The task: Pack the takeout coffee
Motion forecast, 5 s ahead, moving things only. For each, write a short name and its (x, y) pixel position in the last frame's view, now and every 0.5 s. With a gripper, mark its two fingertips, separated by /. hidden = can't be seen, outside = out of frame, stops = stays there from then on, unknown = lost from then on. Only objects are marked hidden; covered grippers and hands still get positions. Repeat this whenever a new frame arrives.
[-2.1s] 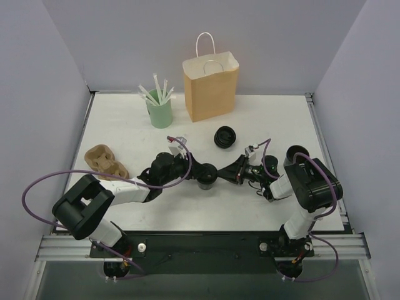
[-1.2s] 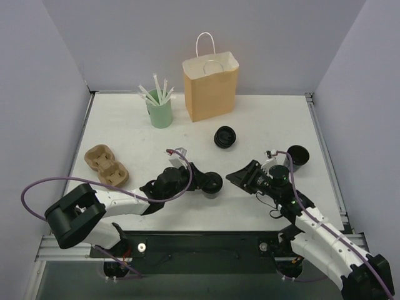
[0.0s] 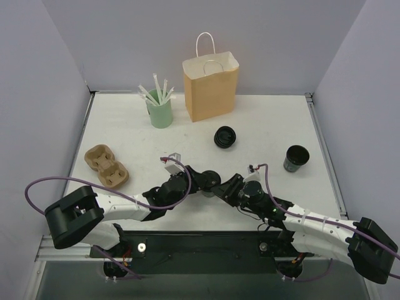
robot's right gripper: (212, 190)/(215, 192) (213, 188)/(216, 191) (212, 187)/(215, 190) (214, 186)/(215, 188) (213, 184)/(215, 186) (215, 184)/(220, 188) (216, 183)/(220, 187) (218, 183)/(224, 188) (218, 181)/(221, 185) (217, 179)/(220, 182) (215, 172)/(219, 174)

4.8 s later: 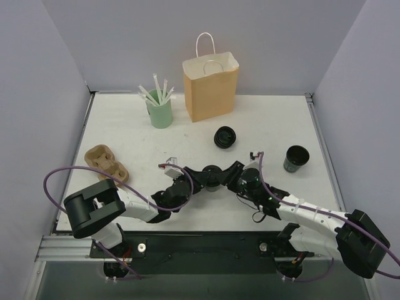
dark coffee cup with black lid: (212, 178) (209, 176) (204, 174) (199, 176) (194, 178) stops
robot's left gripper: (203, 178)/(209, 175) (199, 178)/(205, 175) (198, 177)/(203, 174) (192, 177)/(198, 172) (182, 180)/(192, 176) (178, 182)/(191, 180) (175, 182)/(186, 180) (180, 179)/(190, 178) (181, 177)/(190, 175) (182, 176)/(191, 172) (182, 174)/(189, 171)
robot's right gripper: (216, 176)/(221, 178) (212, 172)/(216, 173) (209, 168)/(212, 169) (201, 166)/(205, 166) (195, 171)/(199, 170) stops

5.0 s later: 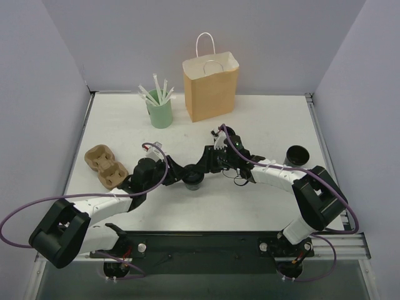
dark coffee cup with black lid: (193, 177) (194, 176) (194, 176) (195, 176) (196, 177) (197, 176) (197, 174) (196, 171) (199, 173) stops
robot's left gripper: (182, 174)/(189, 171) (184, 173)/(190, 171) (183, 173)/(189, 171) (184, 174)/(190, 171) (185, 174)/(192, 172) (186, 174)/(192, 171) (186, 172)/(192, 169) (186, 171)/(192, 168) (188, 172)/(194, 169) stops
robot's right gripper: (194, 169)/(198, 169) (195, 167)/(201, 167) (206, 163)/(211, 164) (202, 169)/(206, 171) (204, 172)/(207, 174) (206, 175)/(208, 177) (205, 173)/(206, 174) (205, 173)/(205, 173) (207, 173)/(209, 175) (207, 177)/(209, 180) (205, 178)/(207, 180)

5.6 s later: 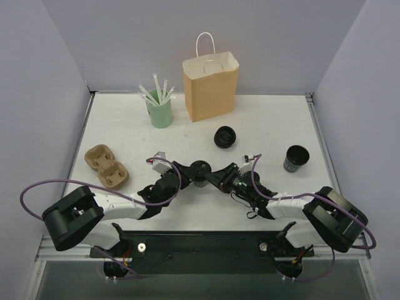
dark coffee cup with black lid: (201, 174) (199, 172) (197, 170) (194, 168) (186, 165) (180, 166) (179, 167) (178, 167) (176, 166) (170, 161) (165, 157)
robot's left gripper: (190, 174)/(196, 170) (189, 173)/(194, 169) (188, 174)/(193, 170) (188, 173)/(192, 169) (186, 196)/(194, 193) (171, 181)/(183, 177) (157, 174)/(170, 171) (157, 185)/(168, 182) (154, 184)/(164, 181) stops
robot's right gripper: (205, 177)/(207, 179) (205, 175)/(206, 177) (205, 172)/(206, 173) (205, 168)/(205, 168) (208, 180)/(208, 180) (208, 177)/(210, 177) (191, 161)/(199, 158) (187, 164)/(194, 159) (182, 163)/(187, 156) (178, 161)/(180, 159) (179, 163)/(181, 161)

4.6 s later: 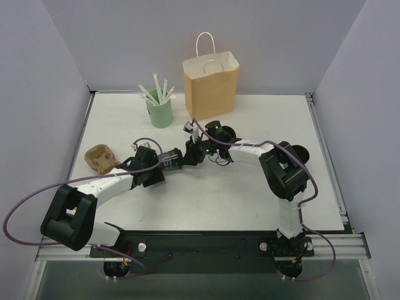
dark coffee cup with black lid: (169, 160) (163, 157) (156, 159) (149, 164) (146, 167) (146, 167) (145, 167) (146, 167) (169, 171) (193, 177) (205, 181)
robot's left gripper: (155, 182)/(164, 179) (153, 176)/(163, 173) (138, 159)/(149, 156) (136, 164)/(146, 159) (137, 163)/(147, 159) (137, 163)/(146, 158) (136, 163)/(146, 158) (130, 146)/(140, 141) (139, 156)/(150, 153) (160, 175)/(171, 174) (169, 175)/(179, 174)
robot's right gripper: (180, 164)/(181, 162) (178, 163)/(181, 159) (168, 165)/(174, 157) (152, 170)/(157, 162) (149, 172)/(154, 164) (148, 173)/(150, 170) (148, 173)/(149, 171) (151, 171)/(152, 170) (178, 178)/(179, 178) (201, 185)/(202, 186) (212, 187)/(212, 188)

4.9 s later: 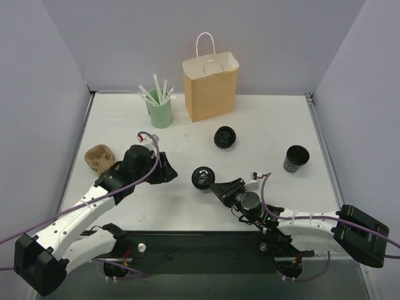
dark coffee cup with black lid: (203, 179) (207, 181) (207, 180) (208, 180) (209, 179) (210, 177) (213, 176) stops
robot's left gripper: (168, 175)/(177, 174) (171, 175)/(181, 174) (184, 174)/(196, 174) (193, 173)/(204, 174) (195, 177)/(207, 178) (199, 172)/(209, 174) (204, 168)/(212, 171) (208, 167)/(215, 171) (208, 167)/(215, 170) stops
robot's right gripper: (210, 186)/(210, 187) (216, 187)/(218, 191) (228, 169)/(234, 172) (225, 173)/(230, 174) (218, 173)/(223, 174) (219, 173)/(224, 174) (226, 168)/(228, 168) stops

